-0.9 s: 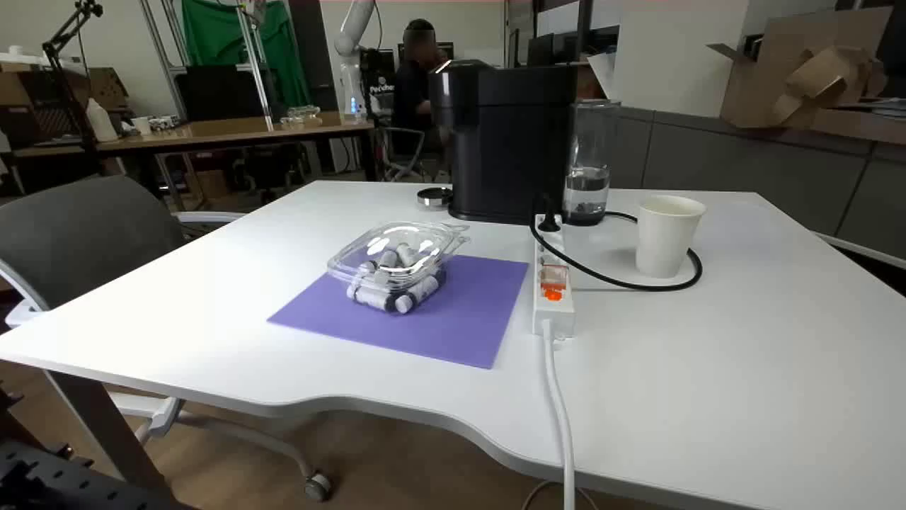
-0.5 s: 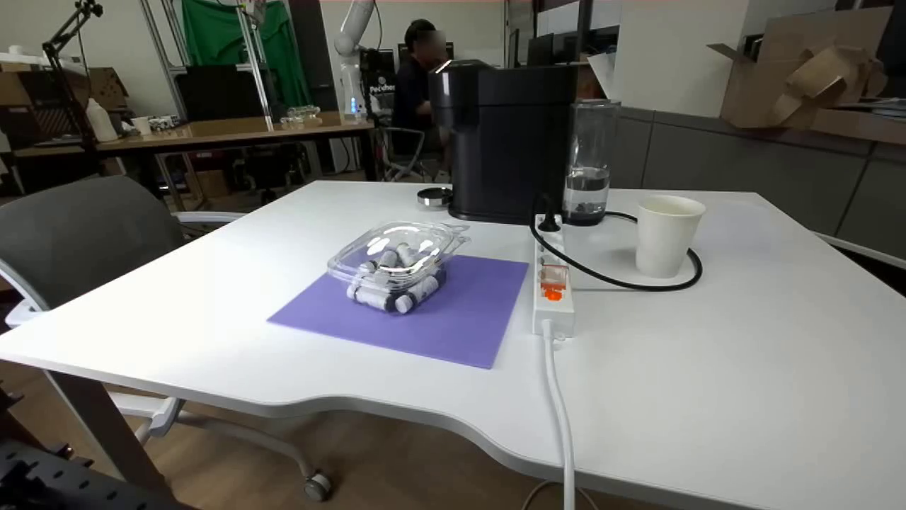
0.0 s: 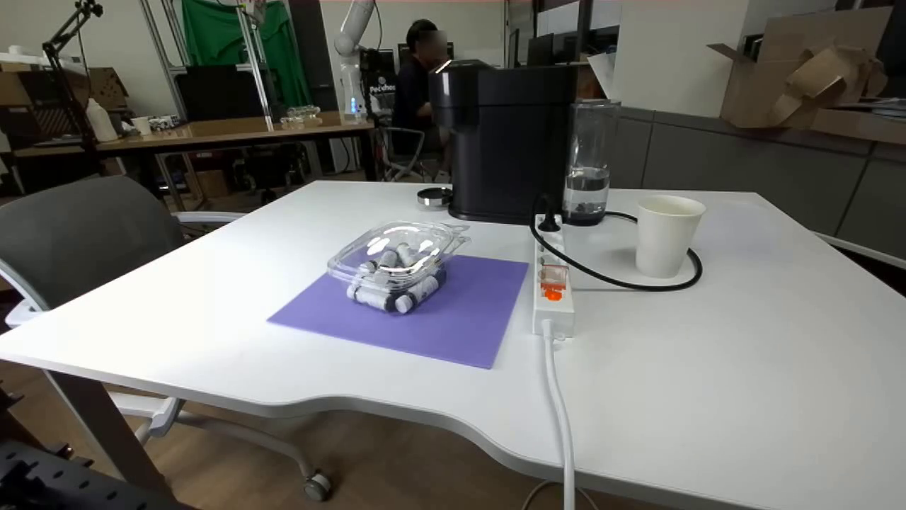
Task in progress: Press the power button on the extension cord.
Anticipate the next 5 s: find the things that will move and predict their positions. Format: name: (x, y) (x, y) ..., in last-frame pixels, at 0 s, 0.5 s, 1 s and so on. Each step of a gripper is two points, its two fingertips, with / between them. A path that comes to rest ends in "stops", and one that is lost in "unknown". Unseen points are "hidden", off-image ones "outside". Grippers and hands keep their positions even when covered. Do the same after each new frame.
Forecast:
black Robotiq gripper: outside outside outside (478, 105)/(561, 101) (535, 143)/(577, 141) (582, 175)/(590, 175) (580, 190)/(588, 190) (573, 220)/(580, 220) (564, 242)/(570, 242) (555, 265)/(560, 265) (550, 283)/(557, 283)

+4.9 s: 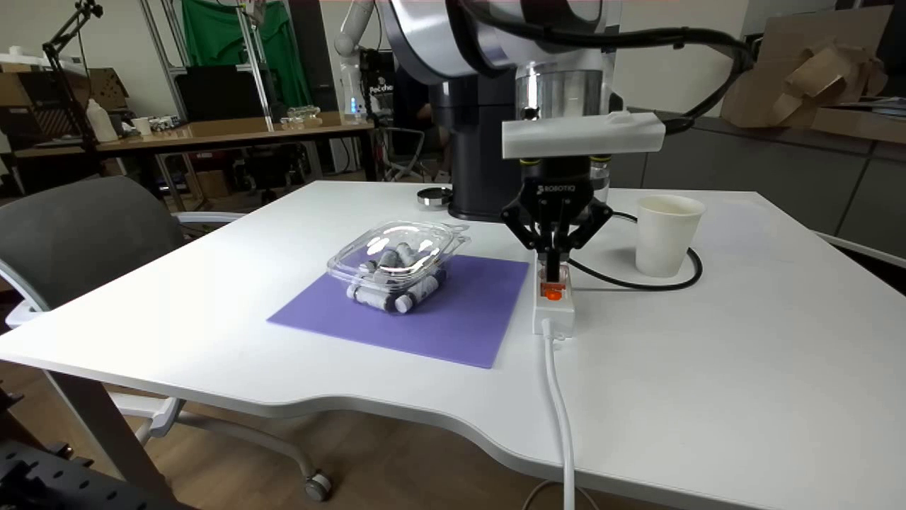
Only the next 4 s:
black Robotiq gripper: (549, 282)/(556, 282) (552, 292)/(558, 292) (551, 294)/(557, 294) (550, 296)/(555, 296) (538, 293)/(544, 293) (518, 279)/(526, 279) (504, 246)/(521, 245) (488, 226)/(541, 222) (466, 211)/(549, 207)

